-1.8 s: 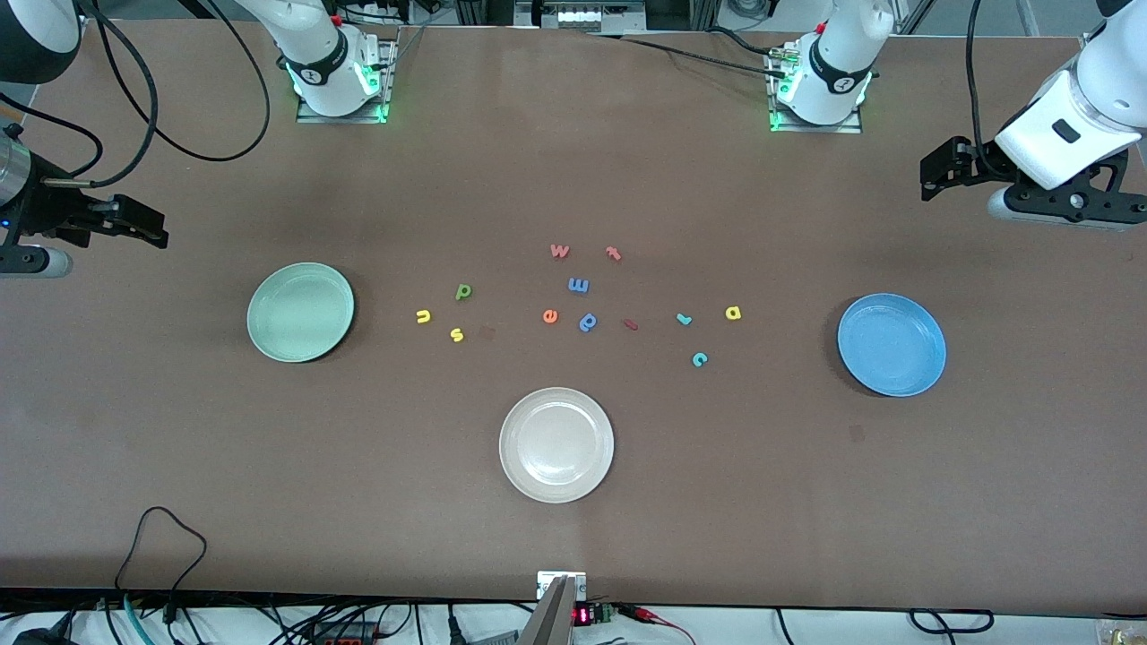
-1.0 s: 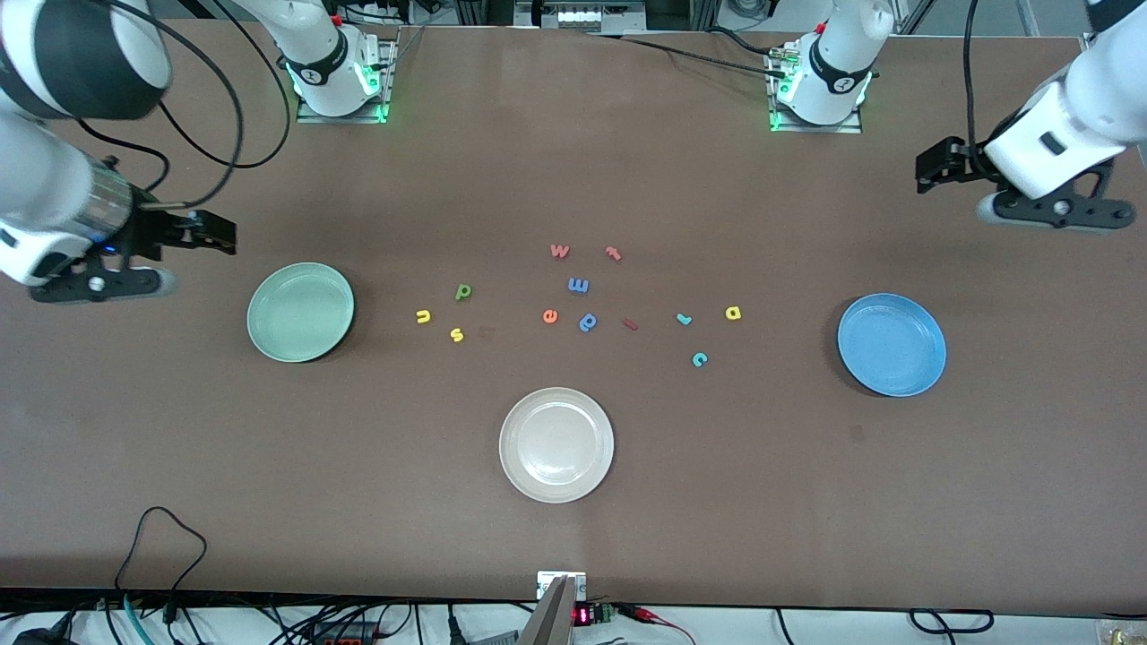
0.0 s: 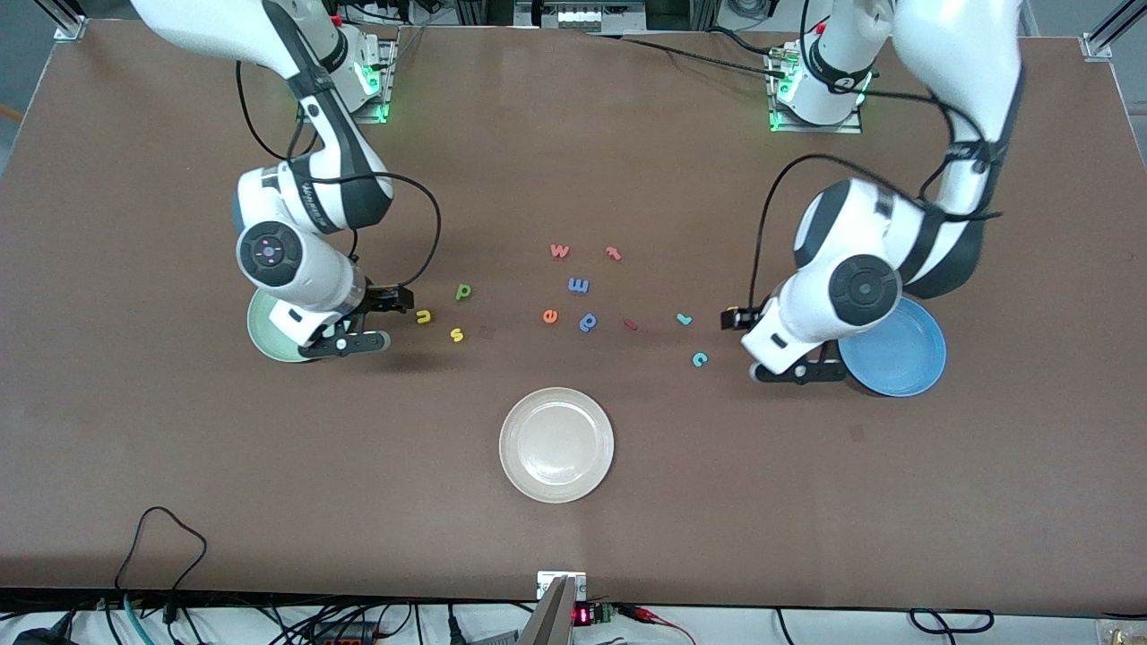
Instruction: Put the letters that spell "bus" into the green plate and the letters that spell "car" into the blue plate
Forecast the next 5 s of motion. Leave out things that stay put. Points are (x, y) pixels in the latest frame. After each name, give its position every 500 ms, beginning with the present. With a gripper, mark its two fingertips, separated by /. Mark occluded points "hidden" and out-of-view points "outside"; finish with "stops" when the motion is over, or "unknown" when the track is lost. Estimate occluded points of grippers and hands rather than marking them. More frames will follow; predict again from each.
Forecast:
yellow letter u: (423, 317) (423, 317) (423, 317) (423, 317) (423, 317) hidden hidden (308, 314) hidden hidden (310, 314)
teal letter c: (699, 358) hidden hidden hidden hidden hidden hidden hidden (866, 349) stops
robot's left gripper: (736, 322)/(790, 321) (691, 348)/(735, 348) (683, 356)/(713, 358) (695, 359)/(708, 361) (728, 353)/(743, 355) (849, 343)/(865, 345) (872, 344)/(890, 346) (824, 332)/(874, 344) (730, 315)/(777, 325) (718, 313)/(753, 321) (721, 311)/(742, 316)
robot's right gripper: (349, 314)/(399, 308) (397, 311)/(432, 305) (405, 316)/(437, 308) (408, 320)/(439, 312) (418, 320)/(435, 316) (420, 321)/(433, 318) (342, 328)/(356, 325) (290, 313)/(305, 310) (287, 326)/(321, 319) (379, 327)/(413, 314) (439, 338)/(467, 325)

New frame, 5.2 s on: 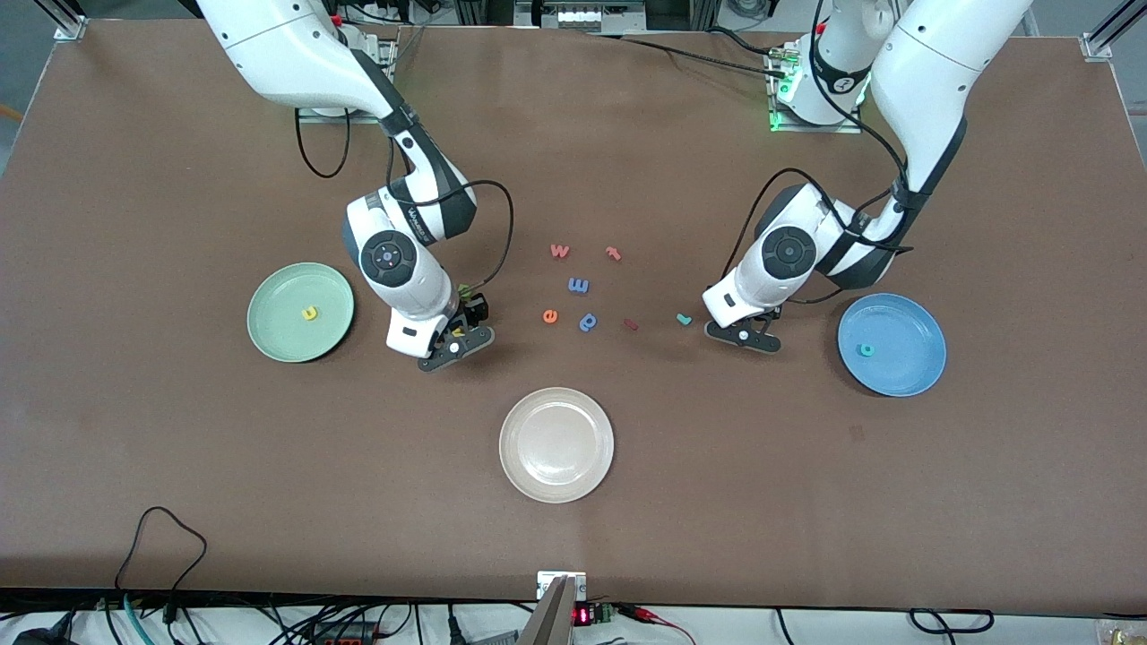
yellow letter s: (457, 335) (457, 335) (457, 335) (457, 335) (457, 335) (457, 335) hidden hidden hidden (296, 315) (296, 315)
robot's left gripper: (725, 312)/(739, 316) (785, 317)/(802, 320) (885, 328)/(901, 332) (880, 316)/(908, 323) (827, 304)/(876, 321) (722, 318)/(771, 316) (681, 325)/(711, 322) (672, 322)/(697, 319) (672, 320)/(690, 317) (678, 321)/(687, 319) (698, 324)/(707, 323)
robot's right gripper: (447, 341)/(474, 327) (443, 343)/(469, 330) (442, 340)/(465, 328) (443, 340)/(464, 330) (445, 339)/(462, 331) (449, 337)/(459, 332) (451, 336)/(461, 332) (357, 342)/(368, 339) (294, 315)/(305, 312) (269, 317)/(301, 311) (227, 314)/(284, 302)

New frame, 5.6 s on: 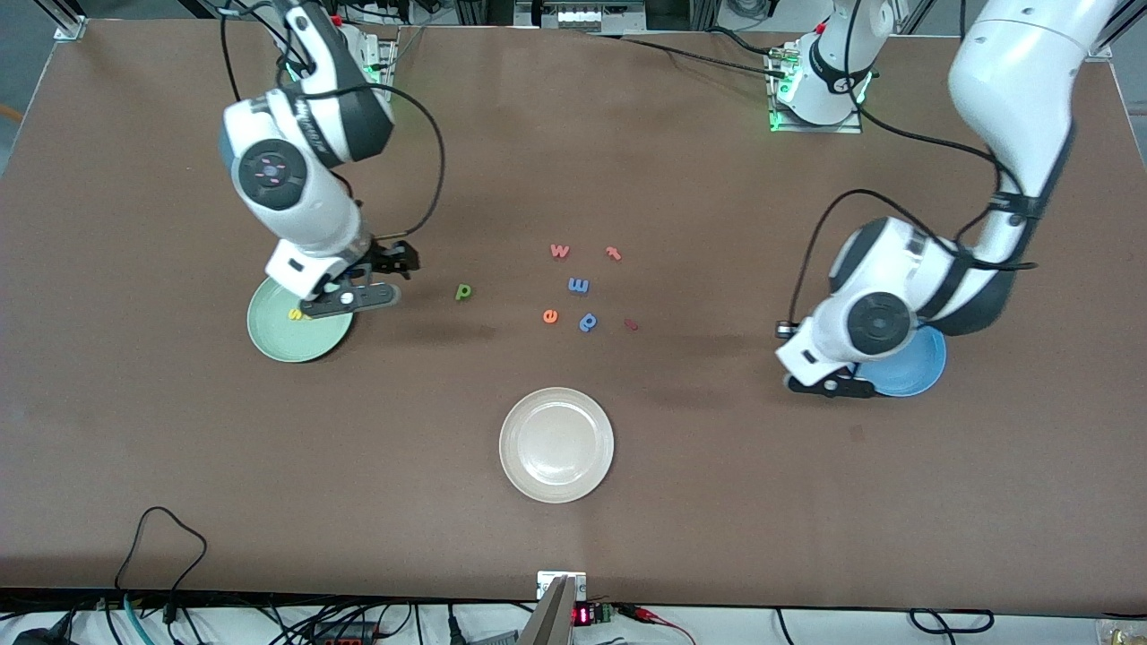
green letter b: (462, 290) (462, 290) (462, 290) (462, 290) (462, 290) (462, 290) (462, 290) hidden hidden (323, 322) (323, 322)
robot's left gripper: (803, 334)/(814, 334) (904, 345)/(918, 349) (884, 321)/(921, 338) (888, 281)/(947, 310) (938, 266)/(1010, 295) (916, 267)/(987, 283) (936, 242)/(1011, 251) (930, 245)/(1003, 254) (919, 244)/(992, 255) stops
robot's right gripper: (351, 284)/(405, 275) (427, 285)/(475, 285) (447, 290)/(476, 292) (449, 289)/(476, 291) (452, 289)/(478, 292) (453, 289)/(478, 291) (461, 290)/(474, 291) (423, 304)/(437, 304) (304, 315)/(318, 313) (288, 315)/(318, 313) (175, 288)/(239, 286)

